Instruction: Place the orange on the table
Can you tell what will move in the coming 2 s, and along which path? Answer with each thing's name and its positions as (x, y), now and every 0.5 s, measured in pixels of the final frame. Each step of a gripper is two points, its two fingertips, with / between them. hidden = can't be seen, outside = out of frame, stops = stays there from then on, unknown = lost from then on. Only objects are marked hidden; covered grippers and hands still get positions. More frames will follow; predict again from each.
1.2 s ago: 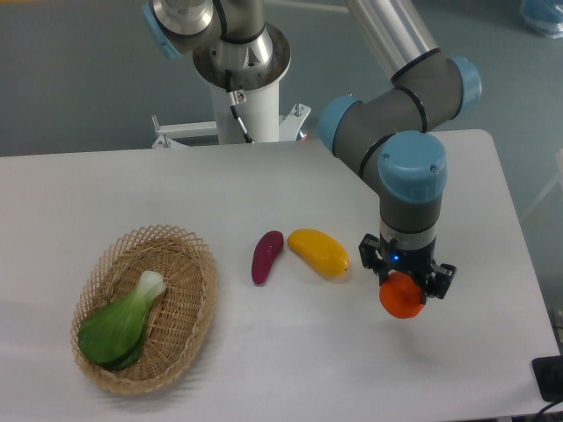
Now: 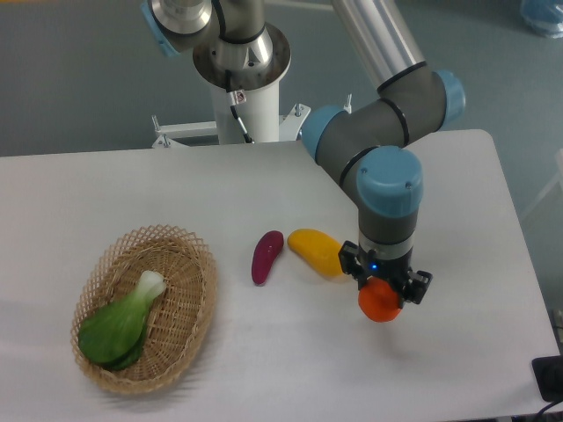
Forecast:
orange: (380, 300) (349, 306) (316, 314) (307, 313) (307, 311)
gripper: (395, 301)/(371, 291) (363, 305)/(342, 294) (333, 321)/(303, 302) (327, 327)/(287, 301) (351, 326)/(308, 301)

